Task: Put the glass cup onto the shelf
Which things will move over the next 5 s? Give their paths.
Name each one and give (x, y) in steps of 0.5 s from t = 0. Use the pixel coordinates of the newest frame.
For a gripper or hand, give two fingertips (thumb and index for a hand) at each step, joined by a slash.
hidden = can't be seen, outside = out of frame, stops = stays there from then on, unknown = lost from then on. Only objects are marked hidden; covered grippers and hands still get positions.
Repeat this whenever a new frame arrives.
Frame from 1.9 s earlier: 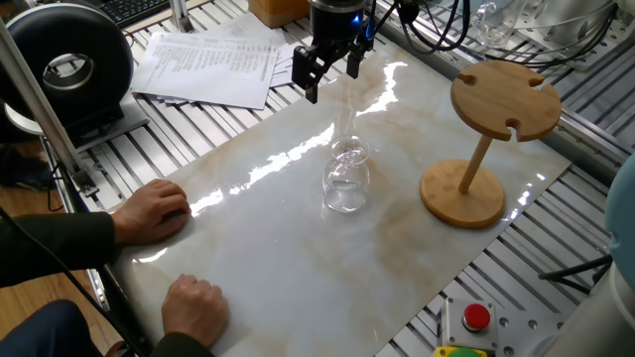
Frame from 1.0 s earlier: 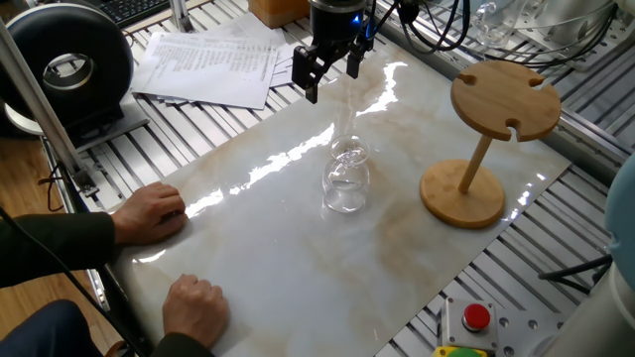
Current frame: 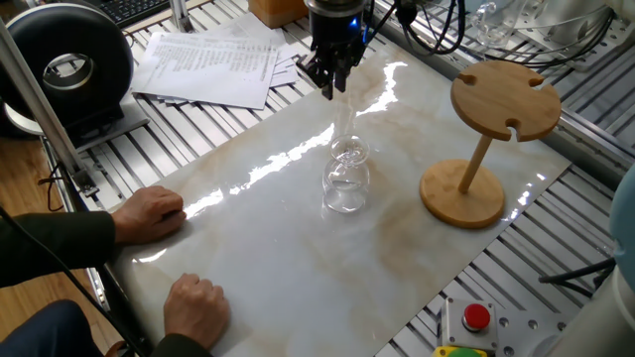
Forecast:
gripper: (332, 94)/(332, 94) (327, 100)/(340, 93) (326, 100)/(359, 75) (326, 101)/(343, 86) (308, 96)/(334, 80) (306, 84)/(317, 77) (300, 86)/(331, 62) (293, 80)/(329, 57) (299, 79)/(322, 63) (282, 68)/(307, 57) (282, 70)/(319, 47)

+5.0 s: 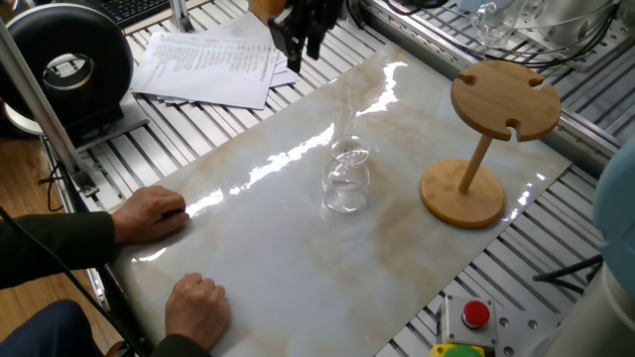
clear wine glass: (346, 178) (346, 178) (346, 178) (346, 178) (346, 178) (346, 178) (346, 178) (315, 139) (309, 132) stops
hand on the right: (177, 286)/(192, 276) (177, 286)/(192, 276) (177, 286)/(192, 276) (177, 286)/(192, 276) (180, 283)/(192, 273) (245, 286)/(227, 284) (314, 207)/(364, 210) (291, 173)/(323, 172) (232, 226)/(253, 216) (216, 251)/(232, 242) (215, 254)/(230, 245)
gripper: (281, 70)/(319, 48) (290, 68)/(325, 44) (308, 79)/(330, 64) (322, 96)/(322, 95) (310, 112)/(334, 96) (324, 119)/(351, 89) (332, 119)/(344, 105) (331, 111)/(332, 110) (333, 105)/(333, 104) (324, 104)/(347, 83) (321, 95)/(342, 72)

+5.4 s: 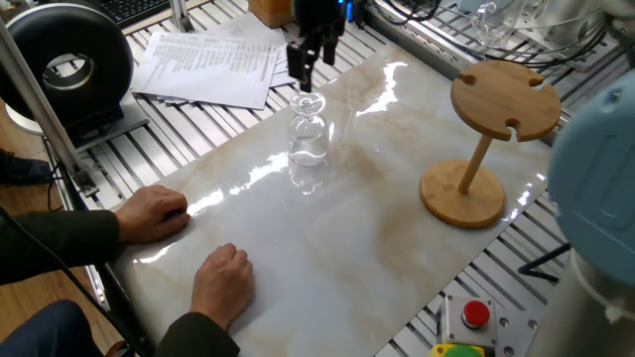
clear wine glass: (309, 132) (309, 132) (309, 132) (305, 154) (299, 187) stops
hand on the right: (215, 254)/(230, 245) (237, 213)/(263, 203) (265, 162)/(304, 151) (278, 160)/(328, 149) (256, 229)/(295, 225) (229, 272)/(244, 275) (221, 278)/(235, 281) (211, 277)/(226, 281) (201, 277)/(217, 281) (194, 296)/(209, 300) (193, 300)/(207, 305)
gripper: (306, 91)/(328, 66) (290, 94)/(314, 68) (286, 99)/(310, 72) (290, 103)/(312, 77) (286, 107)/(310, 80) (271, 122)/(298, 95) (265, 144)/(293, 117) (273, 153)/(301, 126) (280, 164)/(307, 137) (278, 174)/(306, 147) (281, 178)/(307, 152)

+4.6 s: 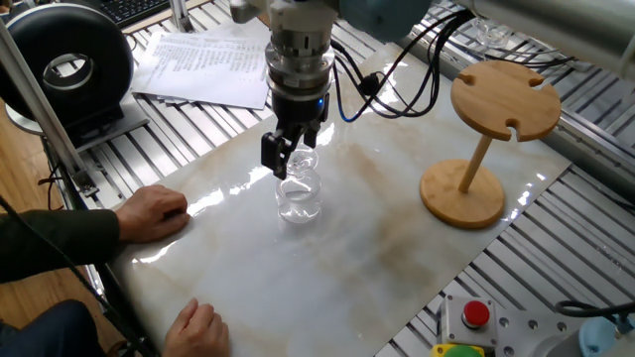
clear wine glass: (299, 187) (299, 187) (300, 186) (301, 184) (301, 183) (314, 170) (321, 160) (320, 160) (319, 161) (317, 162) (301, 181)
hand on the right: (193, 300)/(207, 305) (193, 300)/(207, 305) (238, 237)/(273, 236) (273, 186)/(326, 180) (272, 208)/(320, 200) (259, 297)/(277, 300) (253, 317)/(264, 323) (267, 307)/(262, 308) (286, 296)/(262, 291) (302, 288)/(261, 277) (281, 276)/(270, 261)
gripper: (278, 175)/(306, 148) (281, 178)/(307, 152) (284, 178)/(308, 154) (287, 178)/(308, 156) (288, 177)/(308, 156) (290, 175)/(310, 154) (295, 163)/(314, 143) (299, 157)/(317, 137) (300, 156)/(318, 136) (290, 163)/(309, 145) (276, 172)/(297, 158)

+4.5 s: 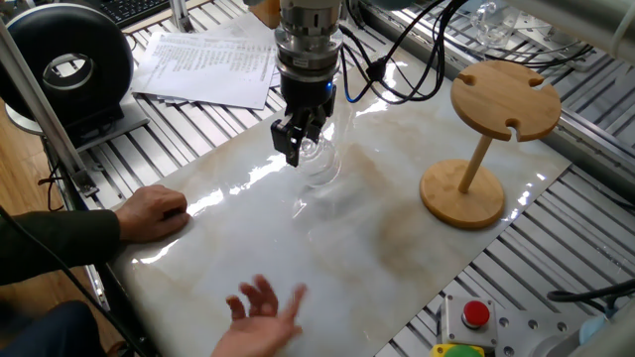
clear wine glass: (317, 162) (301, 181) (284, 200) (278, 208) (278, 208) (278, 208) (290, 200) (303, 191) (283, 190) (292, 181) (323, 188)
hand on the right: (302, 288)/(261, 277) (281, 276)/(270, 261) (259, 264)/(278, 246) (251, 256)/(277, 240) (266, 266)/(286, 257) (256, 262)/(275, 250) (274, 246)/(289, 237) (292, 231)/(304, 223) (274, 183)/(280, 161) (291, 194)/(316, 150) (312, 179)/(350, 163)
gripper: (291, 162)/(310, 144) (277, 171)/(297, 157) (280, 171)/(300, 156) (298, 143)/(298, 143) (277, 114)/(278, 114) (249, 137)/(268, 124) (222, 173)/(247, 160) (219, 187)/(243, 173) (239, 175)/(258, 160) (241, 173)/(260, 159) (252, 164)/(274, 143)

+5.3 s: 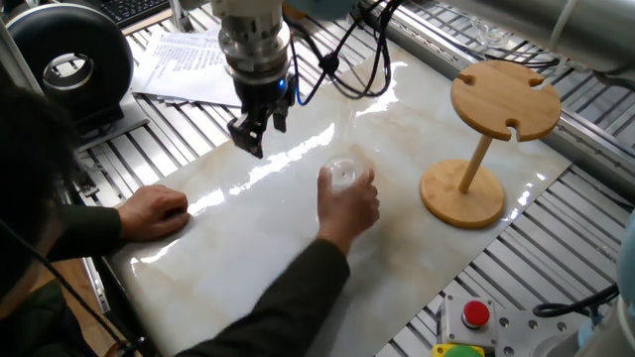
clear wine glass: (341, 191) (320, 181) (299, 171) (283, 163) (284, 163) (291, 167) stops
hand on the right: (324, 170)/(370, 171) (299, 195)/(334, 193) (273, 221)/(299, 216) (250, 229)/(276, 223) (247, 178)/(303, 175) (264, 174)/(319, 168) (252, 215)/(288, 211) (240, 256)/(258, 255) (238, 265)/(252, 264) stops
gripper: (257, 155)/(280, 131) (269, 142)/(294, 112) (285, 135)/(308, 102) (276, 140)/(300, 108) (267, 149)/(291, 117) (263, 152)/(287, 120) (270, 153)/(292, 123) (279, 155)/(299, 125) (281, 155)/(300, 127) (282, 155)/(300, 128) (285, 150)/(295, 136)

